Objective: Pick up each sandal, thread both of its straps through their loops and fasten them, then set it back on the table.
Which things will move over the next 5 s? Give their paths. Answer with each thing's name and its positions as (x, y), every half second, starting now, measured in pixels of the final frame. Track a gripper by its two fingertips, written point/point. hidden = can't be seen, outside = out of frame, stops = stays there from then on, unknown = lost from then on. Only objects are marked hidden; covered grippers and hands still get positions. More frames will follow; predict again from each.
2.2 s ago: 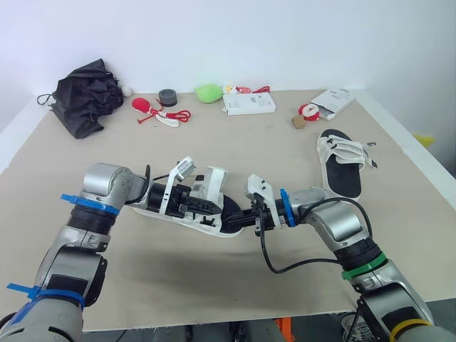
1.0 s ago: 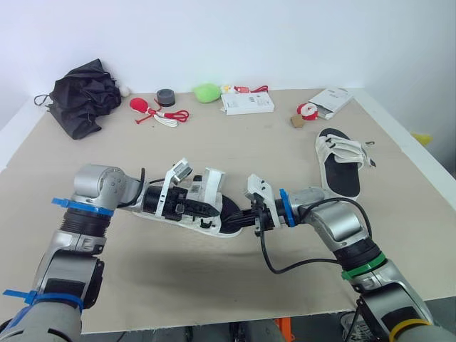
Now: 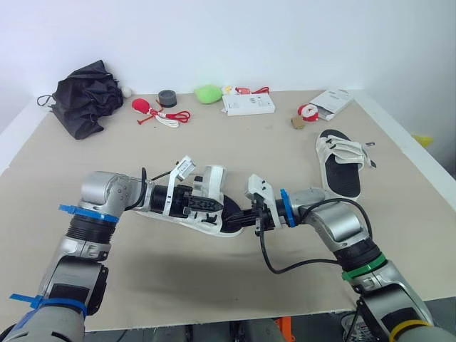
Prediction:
left gripper: (223, 207)/(220, 208) (222, 211)/(219, 212) (218, 217)/(216, 217) (220, 219)/(218, 217) (223, 220)/(222, 218) (228, 222)/(225, 220) (231, 206)/(227, 207) (226, 209)/(224, 209) (224, 229)/(222, 225) (218, 238)/(214, 226) (191, 238)/(195, 211)

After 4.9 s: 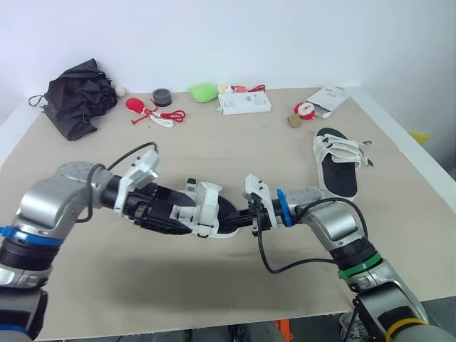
left gripper: (192, 231)/(197, 204) (187, 265)/(190, 238) (197, 259)/(197, 234) (201, 255)/(200, 231) (198, 247)/(194, 224) (213, 252)/(209, 228) (209, 242)/(208, 239) (217, 221)/(215, 220) (226, 200)/(222, 202) (223, 197)/(220, 199) (227, 188)/(220, 191)

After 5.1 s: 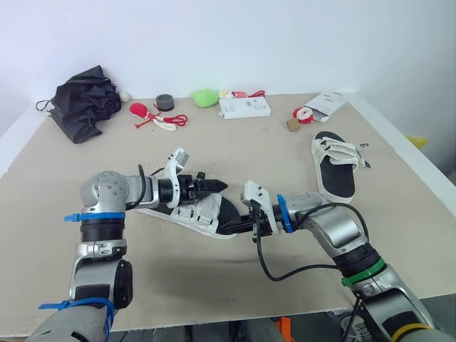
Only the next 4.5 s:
white sandal with black footbed: (186, 209) (186, 209) (187, 209) (187, 209) (187, 209) (188, 205) (174, 182) (148, 158) (143, 158) (142, 158)
left gripper: (228, 186)/(220, 189) (218, 160)/(207, 175) (207, 173)/(191, 166) (173, 220)/(169, 191) (176, 236)/(171, 205) (188, 223)/(180, 208) (181, 189)/(175, 185) (163, 156)/(156, 153) (159, 155)/(150, 151) (155, 157)/(147, 152)
right gripper: (219, 230)/(218, 227) (218, 231)/(217, 228) (225, 205)/(225, 202) (250, 200)/(251, 196) (252, 206)/(254, 202) (249, 208)/(250, 203) (247, 192)/(249, 188) (244, 170)/(245, 167) (240, 172)/(241, 169) (239, 179)/(240, 175)

